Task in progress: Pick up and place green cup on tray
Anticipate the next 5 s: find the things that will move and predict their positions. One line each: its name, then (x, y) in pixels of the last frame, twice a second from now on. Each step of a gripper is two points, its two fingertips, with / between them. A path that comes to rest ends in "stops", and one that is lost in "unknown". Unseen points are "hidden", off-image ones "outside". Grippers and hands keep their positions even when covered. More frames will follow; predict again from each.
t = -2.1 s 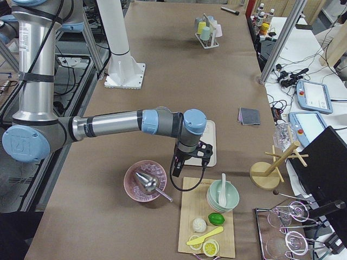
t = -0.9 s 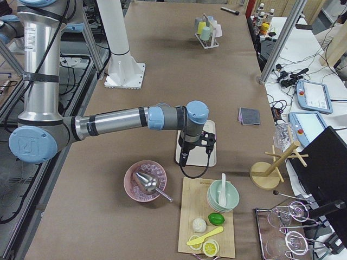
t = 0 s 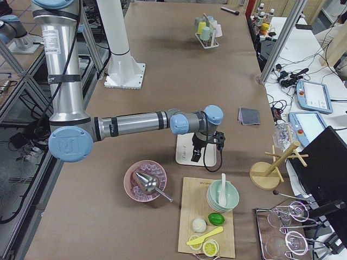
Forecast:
cream rectangular tray: (196, 142) (196, 142) (196, 142) (196, 143) (196, 143) (196, 143) (196, 142) (198, 133) (200, 121) (202, 109) (198, 96)
robot's left gripper: outside outside (201, 1)/(197, 4) (200, 12)/(192, 16) (199, 21)/(188, 26) (199, 31)/(189, 33) (201, 34)/(194, 32) (203, 37)/(196, 33) (205, 38)/(198, 34) stops
robot's right gripper: (194, 146)/(192, 160) (195, 154)/(195, 167) (193, 159)/(193, 169) (191, 162)/(191, 172) (191, 165)/(191, 171) (191, 166)/(191, 169) (192, 165)/(192, 166) (194, 161)/(194, 162) (198, 150)/(198, 151) (197, 130)/(197, 131) (196, 109)/(196, 110)

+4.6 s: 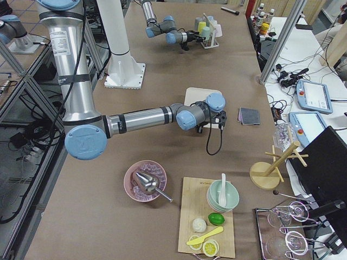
cream rectangular tray: (202, 107) (197, 94) (193, 81) (190, 74) stops
pale green cup: (205, 34) (205, 34) (205, 34) (205, 33) (205, 32) (205, 32) (205, 32) (207, 26) (209, 22) (210, 22) (209, 25)
robot's left gripper: (205, 39)/(199, 34) (205, 39)/(199, 34) (207, 38)/(201, 33) (209, 36)/(202, 31) (209, 37)/(203, 32) (209, 37)/(203, 32) (209, 37)/(204, 32) (211, 33)/(206, 29) (213, 23)/(208, 20) (215, 14)/(211, 14) (215, 28)/(210, 32)
robot's right gripper: (197, 127)/(197, 128) (195, 107)/(195, 107) (189, 94)/(189, 94) (184, 87)/(184, 88) (185, 84)/(185, 84) (185, 83)/(185, 86) (192, 82)/(191, 92) (199, 97)/(203, 109) (202, 120)/(205, 133) (195, 141)/(192, 157) (190, 152)/(186, 168)

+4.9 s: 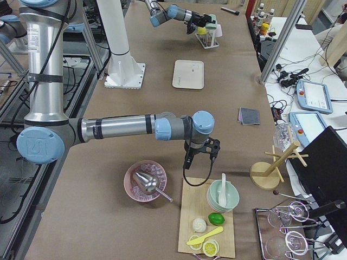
pale green cup: (211, 22) (204, 35) (196, 48) (191, 57) (190, 61) (190, 64) (189, 66) (189, 67) (189, 67) (188, 71) (189, 73)
robot's left gripper: (216, 23)/(211, 27) (210, 39)/(204, 46) (201, 55)/(193, 61) (194, 59)/(186, 63) (194, 64)/(186, 67) (195, 68)/(187, 70) (194, 70)/(186, 72) stops
robot's right gripper: (191, 150)/(186, 166) (188, 156)/(185, 174) (187, 158)/(184, 176) (186, 159)/(183, 176) (185, 160)/(182, 177) stops

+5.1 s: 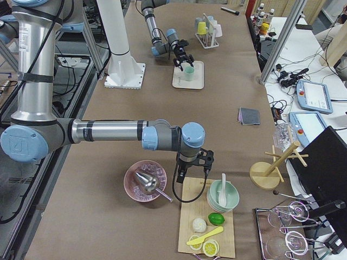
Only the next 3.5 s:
robot's left gripper: (193, 68)/(183, 71) (200, 61)/(189, 64) (219, 48)/(210, 54) (238, 23)/(232, 31) outside/(231, 3) outside outside outside

